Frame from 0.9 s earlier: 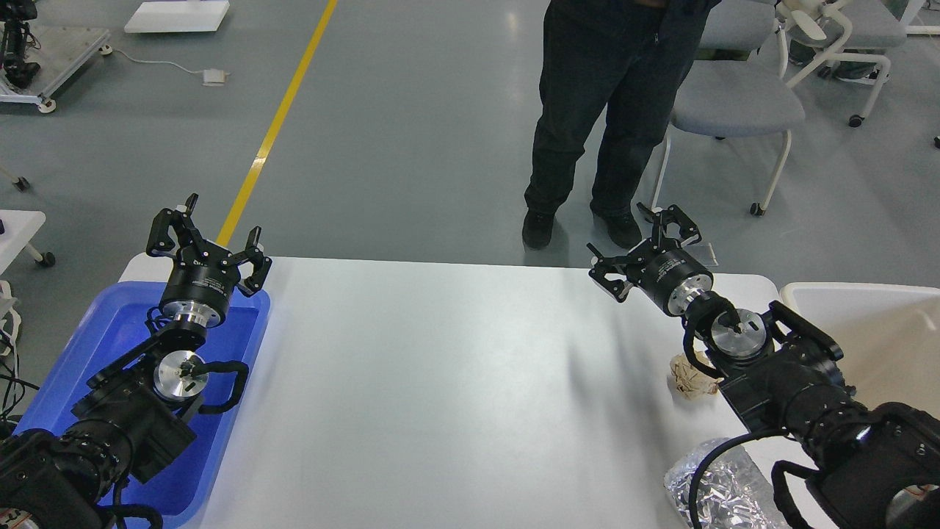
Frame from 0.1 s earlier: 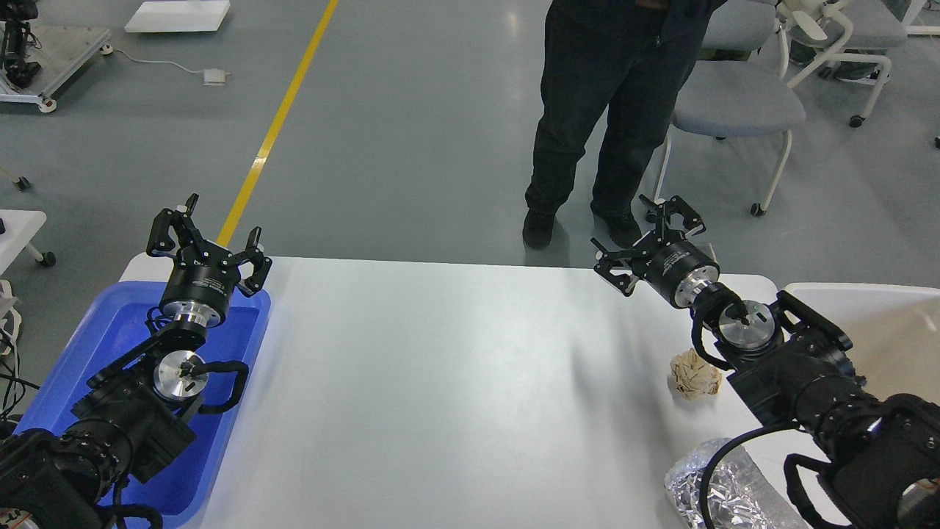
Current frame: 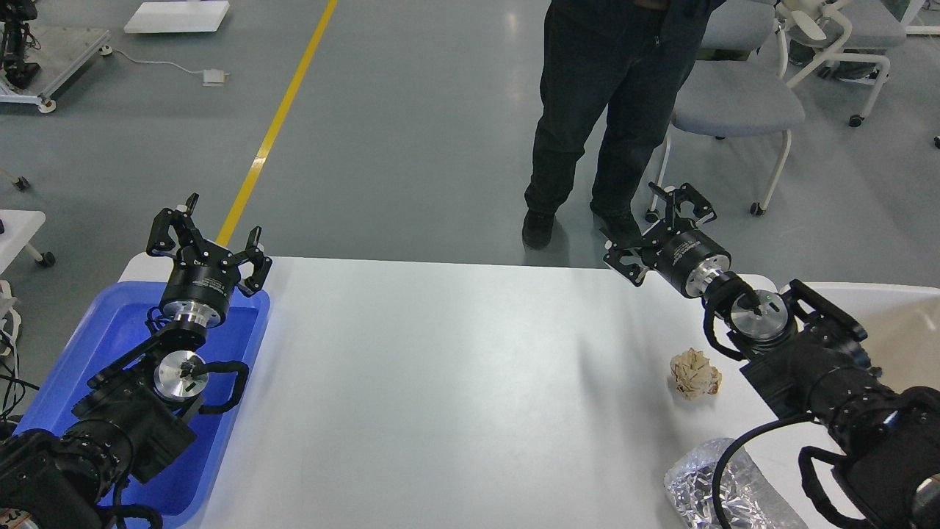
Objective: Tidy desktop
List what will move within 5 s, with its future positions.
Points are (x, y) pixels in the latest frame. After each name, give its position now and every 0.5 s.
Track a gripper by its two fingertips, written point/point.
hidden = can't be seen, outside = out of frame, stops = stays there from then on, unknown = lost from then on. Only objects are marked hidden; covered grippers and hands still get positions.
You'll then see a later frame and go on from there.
crumpled aluminum foil tray: (733, 510) (733, 510) (733, 510) (733, 510) (733, 510) (733, 510) (733, 510) (733, 510) (733, 510) (743, 497) (760, 475)
robot's right gripper: (657, 188)/(611, 227) (727, 144)/(686, 199) (761, 179)/(750, 242) (802, 271)/(829, 317) (794, 382)/(841, 400) (769, 471)/(816, 461) (754, 475)/(800, 460) (741, 490)/(786, 475) (752, 493)/(782, 482) (773, 498)/(773, 498) (774, 475)/(774, 475)

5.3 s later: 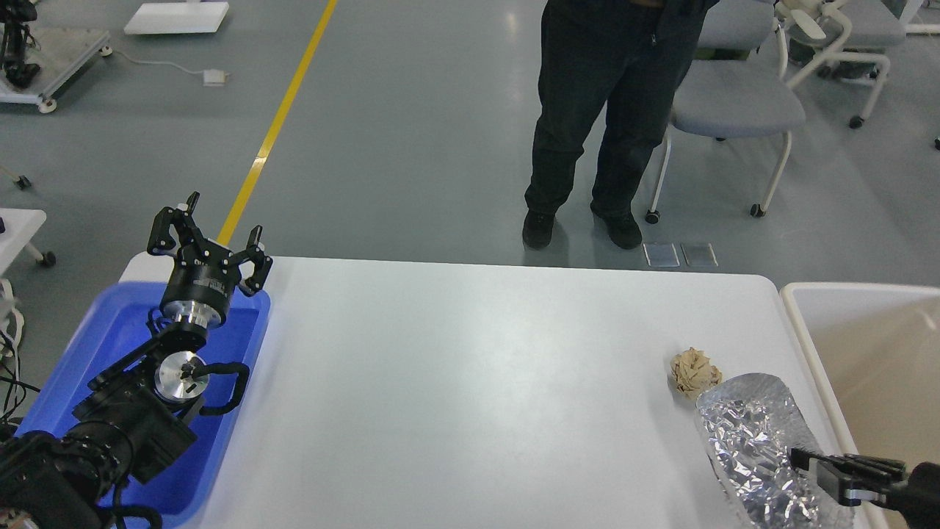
crumpled aluminum foil tray: (768, 464) (826, 380) (877, 304) (882, 308) (882, 336) (897, 364) (911, 382) hidden hidden hidden hidden
robot's right gripper: (785, 443)/(785, 443) (834, 357)/(834, 357) (920, 275)/(920, 275) (916, 294)/(916, 294) (916, 330)/(916, 330) outside outside outside outside (916, 267)/(881, 317) (845, 213)/(790, 251)

